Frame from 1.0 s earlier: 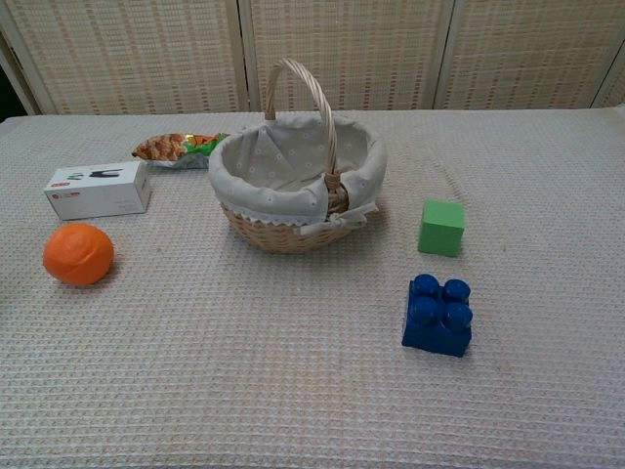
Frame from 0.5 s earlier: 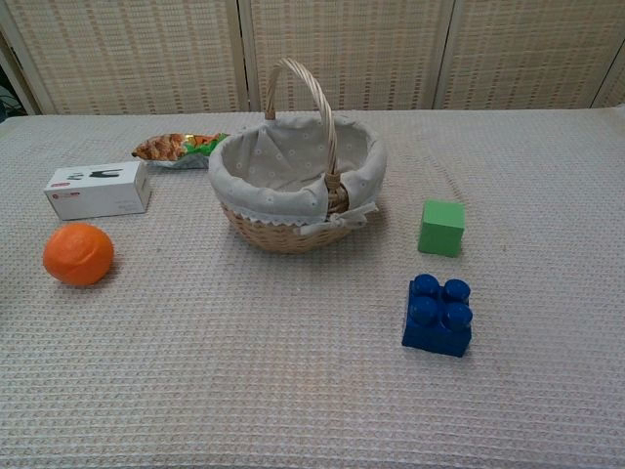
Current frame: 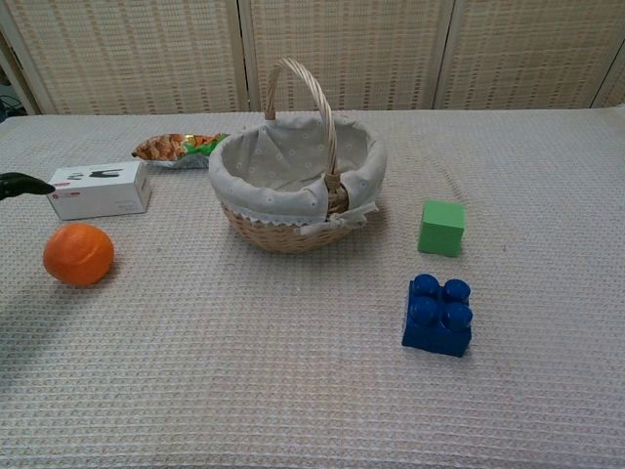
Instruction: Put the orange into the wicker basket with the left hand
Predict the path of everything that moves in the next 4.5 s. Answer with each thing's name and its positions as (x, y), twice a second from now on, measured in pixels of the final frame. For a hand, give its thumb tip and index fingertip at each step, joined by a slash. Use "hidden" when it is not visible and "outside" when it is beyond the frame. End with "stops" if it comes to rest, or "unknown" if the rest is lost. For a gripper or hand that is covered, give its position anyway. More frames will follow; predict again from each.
orange: (78, 254) (78, 254) (78, 255) (75, 241) (69, 157) (161, 101) (212, 118) (224, 130) (269, 169) (323, 178)
left robot hand: (0, 293)/(55, 189) (79, 288)/(126, 205) (89, 285)/(130, 211) (93, 269)/(124, 213) (93, 187)/(118, 132) (185, 126)/(202, 71) (240, 134)/(242, 83) (254, 140)/(240, 60) (243, 129)/(235, 52) (146, 135)/(161, 57)

